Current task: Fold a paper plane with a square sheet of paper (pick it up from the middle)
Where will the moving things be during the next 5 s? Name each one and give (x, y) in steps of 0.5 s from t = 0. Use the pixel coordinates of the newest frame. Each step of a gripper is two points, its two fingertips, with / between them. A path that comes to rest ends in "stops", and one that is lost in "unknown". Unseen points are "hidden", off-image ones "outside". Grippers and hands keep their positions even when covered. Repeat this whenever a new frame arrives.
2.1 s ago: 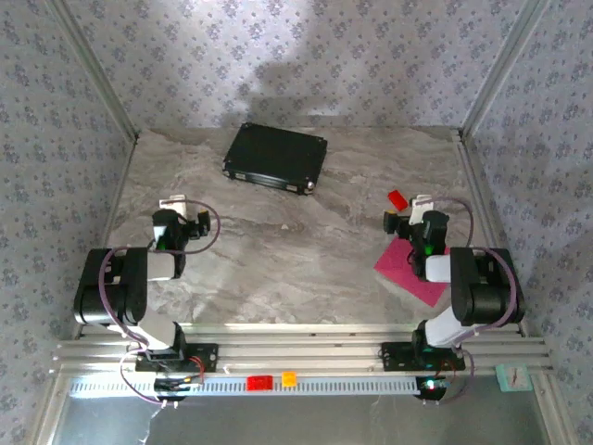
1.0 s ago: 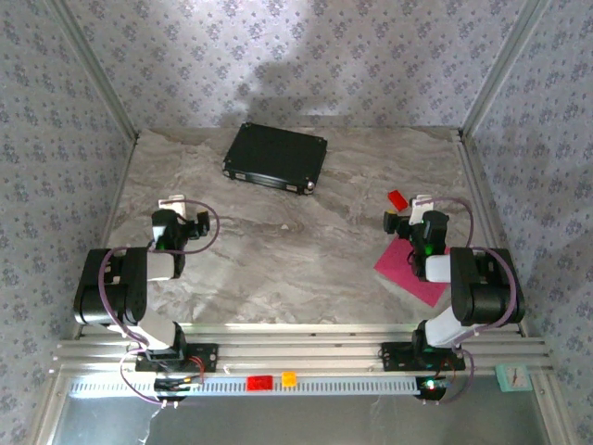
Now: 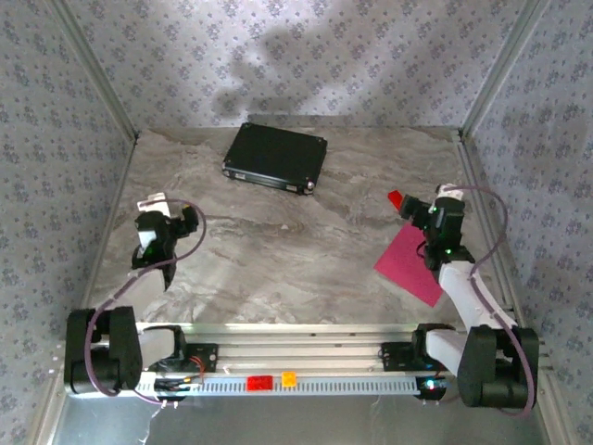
pink square sheet of paper: (421, 263) (421, 263) (395, 262) (369, 260) (354, 259) (343, 257) (317, 254) (295, 249) stops
robot's left gripper: (152, 215)/(184, 207) (157, 230)/(181, 209) (177, 233)/(199, 213) (184, 238)/(206, 218) (197, 241)/(218, 222) (219, 245)/(242, 229) (233, 243)/(256, 229) (247, 240)/(273, 230) (273, 240)/(304, 239) (276, 244)/(307, 246) (279, 244)/(310, 247)
robot's right gripper: (413, 198)/(445, 209) (408, 232)/(428, 255) (391, 249)/(413, 271) (346, 253)/(375, 262) (342, 244)/(369, 257) (347, 247)/(371, 263) (312, 241)/(336, 257) (304, 226)/(326, 244) (359, 227)/(378, 250) (366, 236)/(387, 259) (367, 237)/(387, 260)

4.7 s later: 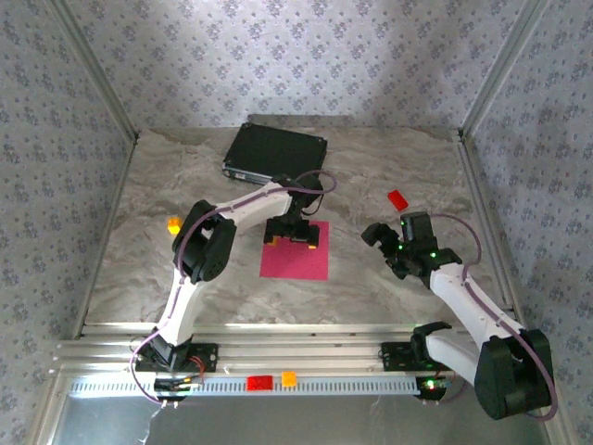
pink square sheet of paper: (295, 249) (295, 249) (295, 249) (295, 249) (295, 249) (294, 249) (294, 249) (301, 248) (311, 245) (321, 243) (318, 248)
robot's left gripper: (276, 244)/(307, 246) (279, 247)/(310, 250) (278, 248)/(309, 250) (278, 248)/(308, 250) (278, 248)/(308, 251) (279, 248)/(306, 251) (280, 248)/(305, 250) (286, 249)/(302, 250) (306, 240)/(319, 237) (313, 244)/(322, 239) (310, 250)/(319, 245)

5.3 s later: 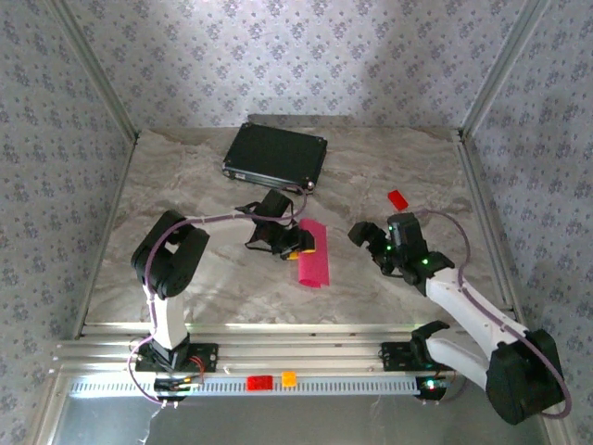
pink square sheet of paper: (313, 253) (305, 253) (301, 255) (301, 255) (301, 256) (303, 259) stops
robot's left gripper: (303, 255)/(313, 250) (285, 254)/(305, 250) (280, 255)/(301, 252) (279, 255)/(301, 255) (279, 255)/(301, 256) (279, 255)/(301, 255) (286, 248)/(301, 245) (289, 257)/(303, 254) (288, 261)/(300, 259) stops
robot's right gripper: (353, 234)/(373, 253) (343, 233)/(360, 247) (336, 243)/(345, 250) (321, 252)/(322, 252) (312, 256)/(312, 256) (312, 260)/(312, 260) (315, 264)/(316, 265) (315, 264)/(315, 265) (315, 258)/(316, 259) (350, 249)/(351, 250) (352, 254)/(353, 255)

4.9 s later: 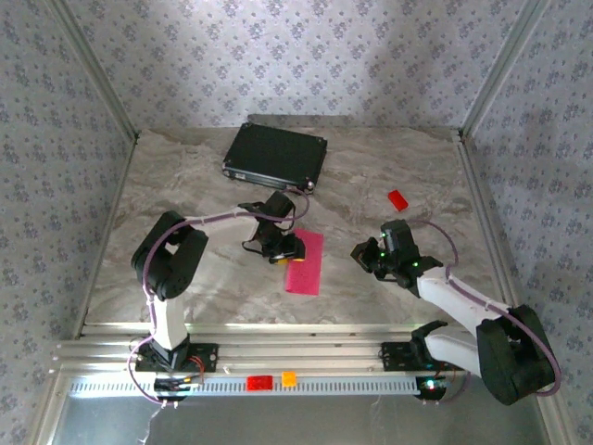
robot's right gripper: (352, 254)/(353, 255) (352, 255)/(353, 257) (352, 256)/(353, 257) (352, 256)/(353, 257) (352, 256)/(353, 258) (352, 257)/(353, 258) (352, 257)/(353, 258) (348, 259)/(349, 260) (321, 258)/(322, 258) (314, 261)/(314, 262) (311, 262)/(311, 262)

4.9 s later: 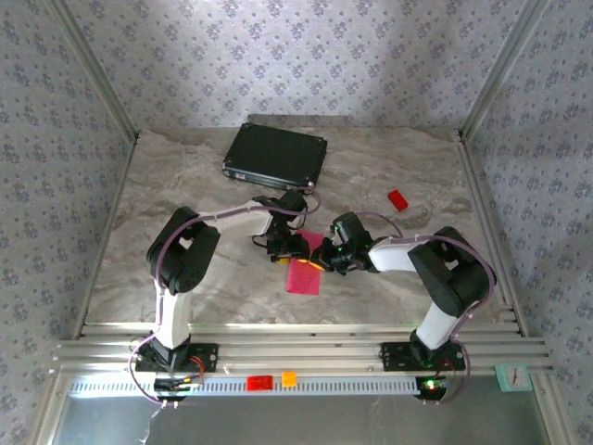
pink square sheet of paper: (306, 263) (306, 263) (313, 262) stops
robot's left gripper: (286, 264)/(301, 263) (287, 262)/(302, 261) (281, 250)/(297, 249) (308, 243)/(308, 243) (314, 251)/(314, 251) (306, 261)/(306, 261) (304, 256)/(304, 256) (301, 251)/(301, 251) (304, 244)/(304, 244) (301, 243)/(301, 242) (294, 234)/(294, 234)
robot's right gripper: (311, 261)/(311, 262) (312, 262)/(313, 263) (320, 261)/(320, 261) (324, 260)/(325, 260) stops

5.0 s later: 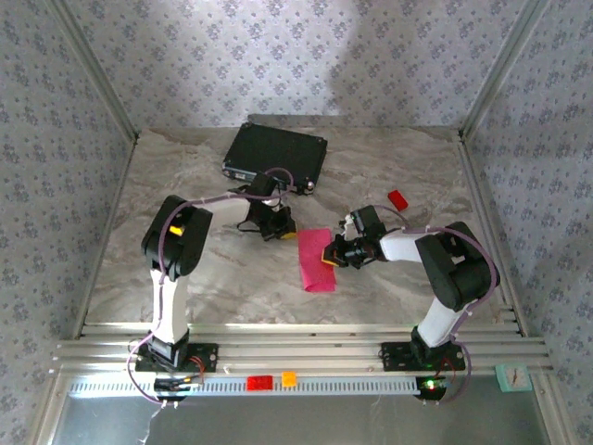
robot's left gripper: (294, 234)/(294, 234) (308, 228)/(308, 228) (302, 230)/(302, 230) (293, 222)/(294, 222) (314, 248)/(314, 248) (305, 264)/(305, 264) (305, 258)/(305, 258) (305, 270)/(305, 270) (294, 272)/(294, 272) (306, 276)/(306, 276) (298, 284)/(298, 284)

